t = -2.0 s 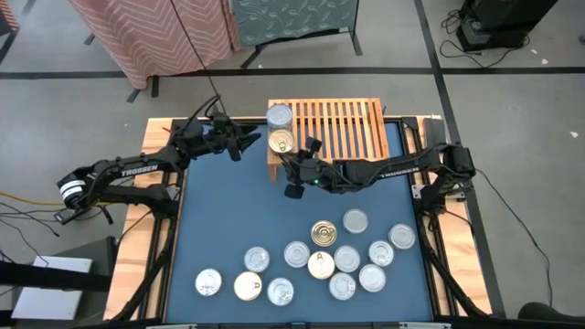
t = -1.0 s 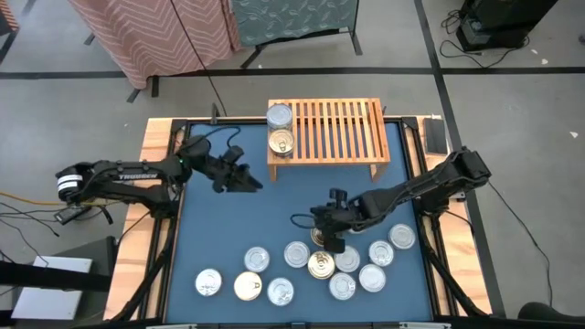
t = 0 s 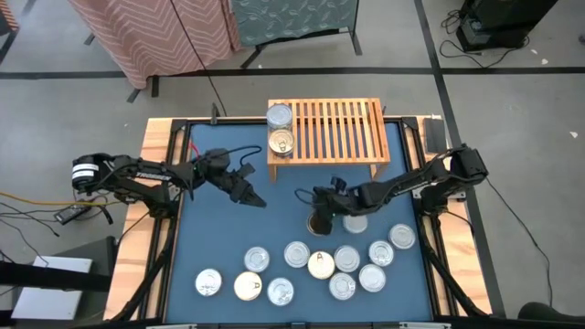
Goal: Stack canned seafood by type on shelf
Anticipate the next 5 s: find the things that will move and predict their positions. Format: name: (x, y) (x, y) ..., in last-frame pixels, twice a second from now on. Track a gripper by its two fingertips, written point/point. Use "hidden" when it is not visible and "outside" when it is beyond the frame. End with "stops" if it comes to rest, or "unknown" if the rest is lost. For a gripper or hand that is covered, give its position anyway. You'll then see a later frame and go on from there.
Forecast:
gold-lidded can with pink label: (320, 223) (319, 223) (319, 223) (311, 222) (306, 221) (303, 221) (300, 221) (299, 220) (299, 219) (300, 217) (303, 213)
robot's left gripper: (266, 206)/(266, 207) (264, 210)/(267, 211) (272, 195)/(275, 197) (275, 180)/(277, 183) (275, 174)/(276, 177) (275, 184)/(273, 185) (251, 196)/(251, 191) (250, 187)/(251, 182) (252, 186)/(253, 181) (266, 196)/(270, 196) (280, 213)/(285, 213)
robot's right gripper: (312, 207)/(315, 200) (317, 228)/(319, 220) (330, 231)/(333, 224) (316, 225)/(319, 218) (317, 226)/(321, 219) (314, 226)/(318, 220) (299, 211)/(304, 205) (303, 223)/(307, 217) (305, 220)/(308, 215) (309, 218)/(314, 214) (308, 211)/(312, 207)

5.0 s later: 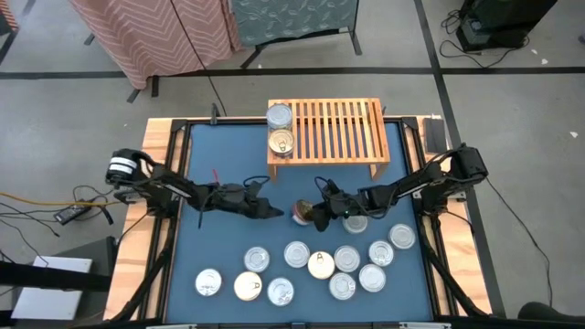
robot's left gripper: (280, 213)/(285, 213) (286, 218)/(292, 213) (284, 217)/(289, 211) (283, 218)/(288, 211) (281, 218)/(287, 211) (284, 218)/(290, 211) (286, 211)/(292, 206) (290, 208)/(298, 205) (297, 197)/(303, 194) (299, 204)/(305, 202) (301, 206)/(307, 207)

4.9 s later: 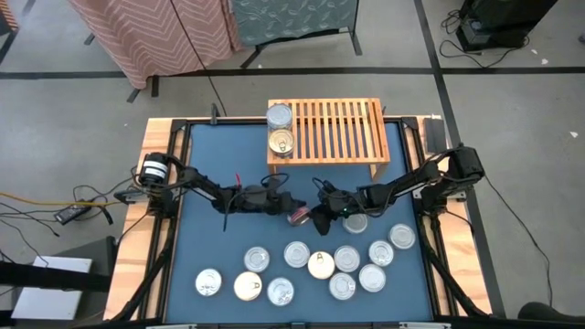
gold-lidded can with pink label: (299, 217) (298, 220) (299, 223) (300, 224) (303, 224) (303, 224) (305, 220) (312, 197) (288, 179) (279, 160) (275, 140)
robot's left gripper: (301, 205)/(307, 205) (301, 212)/(304, 217) (297, 217)/(299, 221) (296, 216)/(298, 220) (297, 218)/(301, 221) (297, 220)/(302, 221) (297, 217)/(302, 216) (310, 199)/(308, 194) (282, 181)/(276, 174) (269, 149)/(265, 142) (272, 144)/(271, 138)
robot's right gripper: (307, 215)/(309, 211) (306, 216)/(309, 212) (303, 217)/(305, 213) (302, 214)/(304, 210) (302, 212)/(304, 208) (302, 212)/(304, 208) (307, 204)/(309, 199) (330, 188)/(333, 183) (333, 186)/(336, 181) (329, 183)/(332, 178) (325, 184)/(328, 180)

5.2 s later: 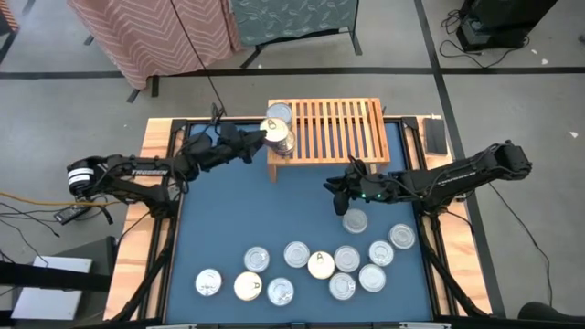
gold-lidded can with pink label: (273, 133) (276, 136) (282, 135) (282, 135) (300, 166) (321, 206) (331, 221) (332, 221) (333, 221) (333, 222) (328, 212)
robot's left gripper: (269, 138)/(267, 132) (270, 141)/(269, 134) (274, 138)/(275, 132) (275, 138)/(276, 132) (282, 144)/(282, 136) (279, 132)/(272, 125) (281, 154)/(273, 150) (281, 160)/(274, 157) (279, 166)/(272, 163) (275, 170)/(268, 167) (250, 163)/(251, 157)
robot's right gripper: (323, 185)/(326, 180) (318, 184)/(321, 179) (317, 185)/(320, 180) (317, 185)/(320, 181) (317, 188)/(320, 183) (316, 196)/(318, 190) (327, 217)/(327, 207) (332, 236)/(329, 218) (329, 229)/(330, 212) (331, 236)/(331, 221) (325, 226)/(326, 215)

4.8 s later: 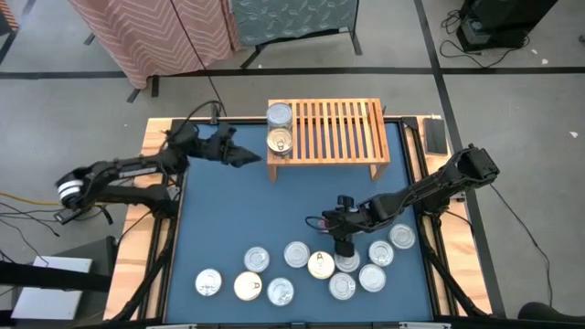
gold-lidded can with pink label: (333, 223) (320, 195) (307, 166) (290, 153) (287, 160) (283, 168) (284, 167) (278, 169) (279, 169) (280, 170) (278, 154)
robot's left gripper: (260, 159)/(254, 155) (243, 154)/(243, 144) (251, 142)/(245, 131) (252, 155)/(244, 158) (256, 145)/(253, 167) (270, 146)/(268, 168) (270, 146)/(268, 172) (272, 148)/(270, 175) (276, 158)/(272, 182) (277, 163)/(273, 180) (277, 147)/(277, 163)
robot's right gripper: (329, 234)/(329, 223) (313, 207)/(314, 195) (306, 171)/(306, 162) (287, 161)/(292, 149) (281, 174)/(286, 161) (280, 174)/(285, 161) (282, 173)/(287, 160) (276, 176)/(280, 162) (276, 177)/(279, 163) (277, 178)/(280, 165) (280, 177)/(291, 149)

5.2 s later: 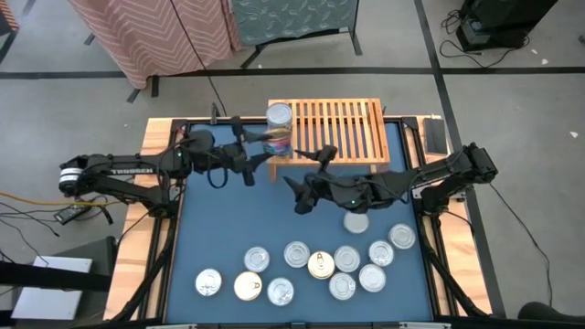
robot's left gripper: (273, 137)/(276, 152) (271, 140)/(271, 152) (279, 137)/(278, 147) (280, 138)/(281, 150) (278, 133)/(280, 148) (282, 136)/(283, 152) (283, 132)/(284, 148) (253, 129)/(257, 148) (232, 154)/(234, 171) stops
robot's right gripper: (284, 176)/(296, 150) (293, 168)/(306, 146) (293, 170)/(307, 148) (294, 172)/(307, 150) (294, 172)/(307, 150) (294, 172)/(308, 150) (293, 173)/(307, 151) (297, 190)/(307, 168) (292, 163)/(302, 149) (292, 148)/(292, 148) (288, 148)/(289, 146)

